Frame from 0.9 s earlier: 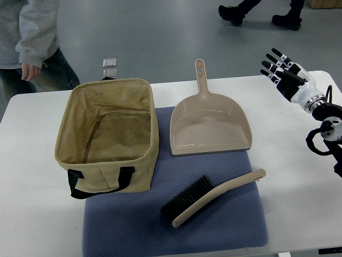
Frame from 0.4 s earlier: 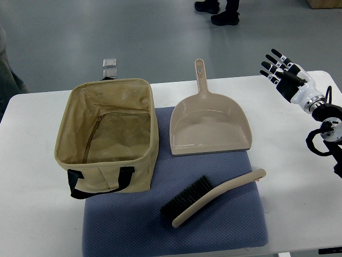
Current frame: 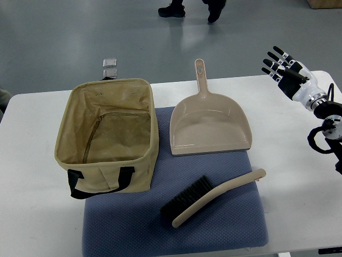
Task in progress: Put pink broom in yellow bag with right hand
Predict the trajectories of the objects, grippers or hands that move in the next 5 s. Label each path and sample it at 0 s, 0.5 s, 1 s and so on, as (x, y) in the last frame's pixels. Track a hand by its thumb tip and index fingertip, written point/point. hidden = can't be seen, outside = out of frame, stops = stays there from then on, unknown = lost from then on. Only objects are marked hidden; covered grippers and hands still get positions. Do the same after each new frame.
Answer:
pink hand broom with black bristles: (207, 197) (207, 197) (207, 197) (207, 197) (207, 197) (207, 197) (207, 197) (207, 195) (207, 191) (209, 174) (216, 106)
white and black five-fingered robot hand: (278, 71)/(274, 47) (277, 67)/(273, 43) (273, 71)/(267, 45) (254, 84)/(248, 51) (237, 119)/(224, 80) (237, 171)/(207, 136) (245, 194)/(210, 169) (244, 185)/(219, 170) (242, 171)/(225, 160) (243, 149)/(233, 142) (255, 84)/(245, 76)

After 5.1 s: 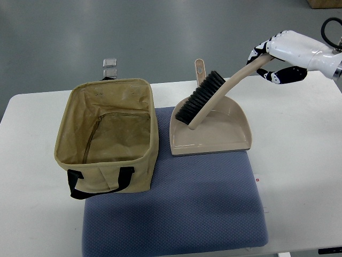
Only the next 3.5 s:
pink hand broom with black bristles: (217, 93) (174, 64) (127, 92) (128, 124) (120, 129) (117, 131) stops
white and black five-fingered robot hand: (257, 71)/(247, 63) (215, 36)/(204, 28) (167, 55)/(150, 42) (174, 69)/(145, 31) (214, 45)/(210, 12) (238, 45)/(243, 15) (252, 61)/(254, 33) (266, 77)/(266, 51)

